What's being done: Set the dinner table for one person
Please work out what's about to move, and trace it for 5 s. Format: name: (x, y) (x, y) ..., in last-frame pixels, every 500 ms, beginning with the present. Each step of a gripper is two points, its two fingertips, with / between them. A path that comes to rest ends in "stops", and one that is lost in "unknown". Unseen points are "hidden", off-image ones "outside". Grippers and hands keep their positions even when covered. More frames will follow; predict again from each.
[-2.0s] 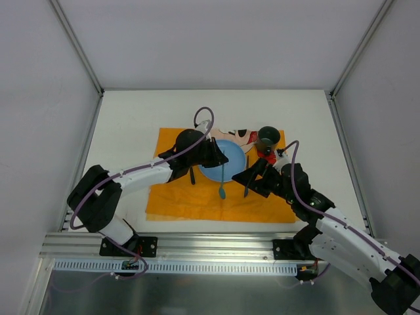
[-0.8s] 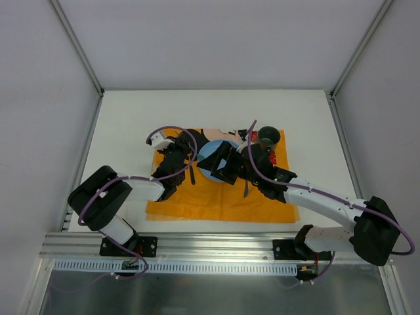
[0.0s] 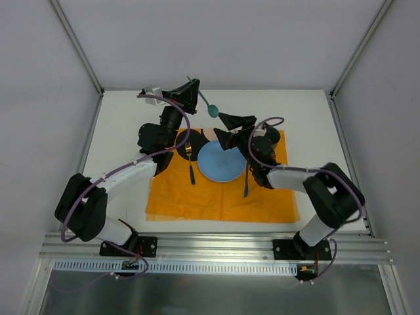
teal spoon: (203, 97) (205, 98) (205, 98) (198, 97) (191, 96) (188, 96) (189, 97) (189, 102) (198, 101) (208, 110) (215, 138)
robot's left gripper: (196, 79)/(197, 79) (202, 81)/(203, 81) (202, 81)/(203, 82) (196, 81)/(197, 81) (174, 80)/(175, 80) (176, 81)/(177, 80) (177, 82)/(178, 81) (178, 91)/(178, 91) (185, 102)/(194, 100) (165, 65)/(171, 66) (212, 126)/(210, 109)
robot's right gripper: (219, 114)/(215, 128) (198, 112)/(193, 126) (208, 109)/(209, 122) (208, 111)/(210, 123) (210, 102)/(211, 110) (206, 101)/(206, 107) (206, 104)/(206, 105) (207, 107)/(207, 108) (217, 98)/(217, 98) (228, 107)/(228, 107) (236, 129)/(236, 129)

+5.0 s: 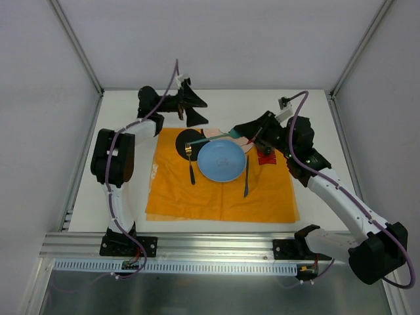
teal spoon: (215, 137) (218, 145) (221, 152) (223, 159) (221, 159) (220, 158) (221, 158) (221, 149) (220, 139) stops
robot's left gripper: (209, 120)/(206, 104) (218, 151)/(218, 144) (218, 168)/(217, 162) (214, 158)/(214, 153) (217, 162)/(217, 158) (218, 168)/(218, 167) (220, 170)/(220, 169) (223, 159)/(223, 158) (224, 151)/(224, 151) stops
robot's right gripper: (236, 127)/(236, 127) (237, 147)/(238, 147) (235, 140)/(236, 140) (237, 144)/(238, 144) (236, 144)/(237, 144) (234, 142)/(234, 142) (227, 140)/(243, 142) (242, 144)/(257, 148) (228, 142)/(239, 150) (225, 135)/(234, 142) (228, 133)/(237, 139)

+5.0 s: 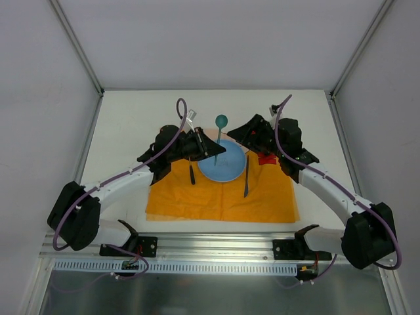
teal spoon: (219, 139) (224, 139) (226, 139) (233, 145) (251, 168) (263, 185) (265, 176) stops
robot's left gripper: (225, 149)/(225, 149) (230, 149)/(230, 149) (233, 149)/(233, 149) (231, 155)/(239, 147) (202, 144)/(209, 139) (198, 158)/(207, 153) (196, 159)/(205, 154) (195, 159)/(204, 154) (194, 158)/(203, 154) (229, 162)/(238, 160) (252, 178)/(263, 177)
robot's right gripper: (228, 133)/(237, 139) (226, 130)/(231, 134) (225, 128)/(226, 129) (227, 130)/(227, 130) (249, 156)/(249, 156) (262, 176)/(262, 176) (265, 166)/(265, 166) (261, 164)/(263, 166) (259, 159)/(267, 168) (270, 158)/(282, 165) (273, 168)/(286, 174)

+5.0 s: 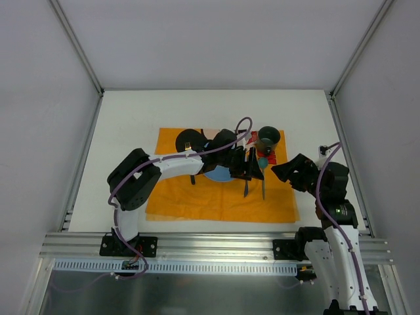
robot's left gripper: (252, 178)/(263, 177) (240, 173)/(252, 173) (255, 177)/(267, 179) (249, 175)/(261, 177) (244, 179)/(255, 181) (244, 179)/(254, 181) (246, 180)/(252, 182) (247, 180)/(251, 181) (247, 180)/(250, 180) (248, 180)/(249, 180) (247, 177)/(247, 177)

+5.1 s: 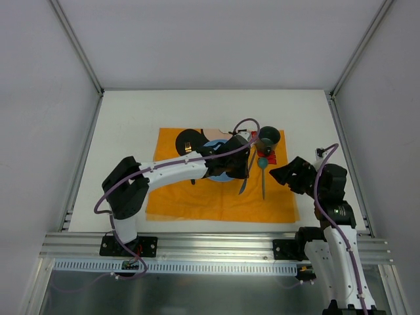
dark blue knife: (248, 171) (253, 181) (253, 180) (254, 179) (256, 180) (249, 165) (241, 150) (229, 154) (222, 160) stops
robot's left gripper: (247, 176)/(248, 176) (253, 183)/(254, 184) (254, 183)/(254, 183) (253, 182)/(254, 182) (244, 178)/(263, 183) (222, 162)/(239, 178) (223, 151)/(239, 174) (223, 151)/(237, 174) (217, 150)/(233, 174) (219, 162)/(229, 183) (226, 162)/(232, 172)
robot's right gripper: (271, 171)/(283, 177) (263, 165)/(271, 170) (261, 160)/(267, 165) (258, 160)/(258, 160) (258, 161)/(258, 161) (255, 160)/(255, 160) (241, 127)/(240, 127) (224, 135)/(224, 136) (216, 153)/(216, 153) (213, 143)/(213, 143) (213, 142)/(213, 142)

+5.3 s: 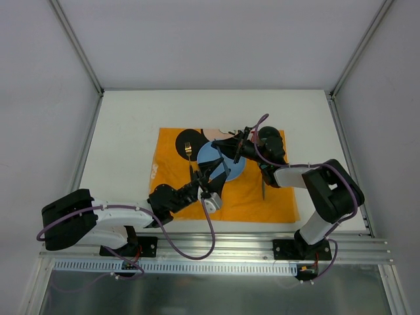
dark blue knife: (222, 157) (222, 156) (219, 153) (213, 152) (216, 162) (223, 170) (233, 178) (259, 173) (256, 171) (249, 177) (249, 177)
robot's left gripper: (224, 158)/(230, 168) (224, 156)/(225, 157) (225, 151)/(226, 152) (211, 137)/(212, 137) (215, 145)/(216, 146) (222, 164)/(223, 164) (236, 173)/(236, 172) (260, 171)/(261, 171) (259, 167)/(260, 167) (251, 173)/(252, 173) (251, 172)/(251, 172)
robot's right gripper: (212, 143)/(212, 143) (212, 142)/(212, 143) (214, 134)/(208, 154) (217, 140)/(213, 158) (240, 161)/(252, 162) (241, 175)/(252, 173) (240, 170)/(251, 168) (257, 171)/(269, 170) (262, 175)/(274, 173) stops

